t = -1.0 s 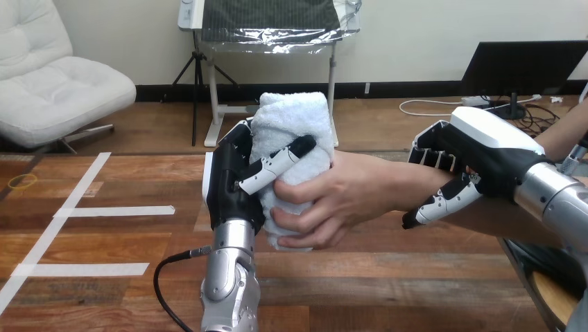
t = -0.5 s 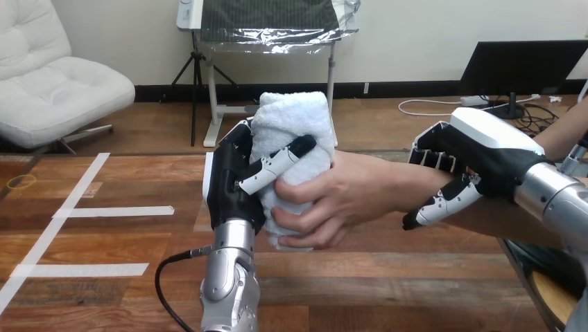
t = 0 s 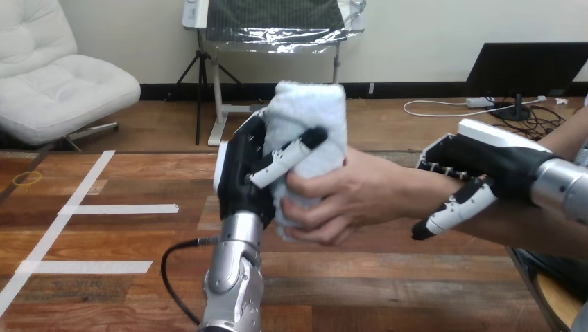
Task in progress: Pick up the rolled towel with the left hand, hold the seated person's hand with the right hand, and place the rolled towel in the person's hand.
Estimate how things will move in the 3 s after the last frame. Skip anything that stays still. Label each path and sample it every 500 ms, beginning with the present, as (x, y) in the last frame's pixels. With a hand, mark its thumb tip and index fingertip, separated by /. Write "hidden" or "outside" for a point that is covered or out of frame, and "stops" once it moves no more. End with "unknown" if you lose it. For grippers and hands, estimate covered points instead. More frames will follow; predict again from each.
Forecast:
rolled white towel: (306, 160) (314, 141) (317, 144) (322, 152) (327, 152) (329, 149) (331, 149)
left robot hand: (322, 134)/(300, 108) (319, 100)/(300, 78) (279, 78)/(289, 57) (241, 78)/(268, 55) (218, 89)/(249, 62) (220, 126)/(248, 91) (223, 165)/(250, 121)
right robot hand: (414, 234)/(421, 166) (418, 236)/(409, 156) (420, 235)/(400, 150) (415, 215)/(402, 148) (423, 182)/(400, 133) (446, 156)/(409, 102) (453, 158)/(415, 86)
human hand: (331, 146)/(288, 176) (339, 129)/(296, 157) (344, 133)/(300, 163) (349, 142)/(304, 173) (354, 143)/(308, 174) (357, 140)/(310, 173) (359, 140)/(312, 174)

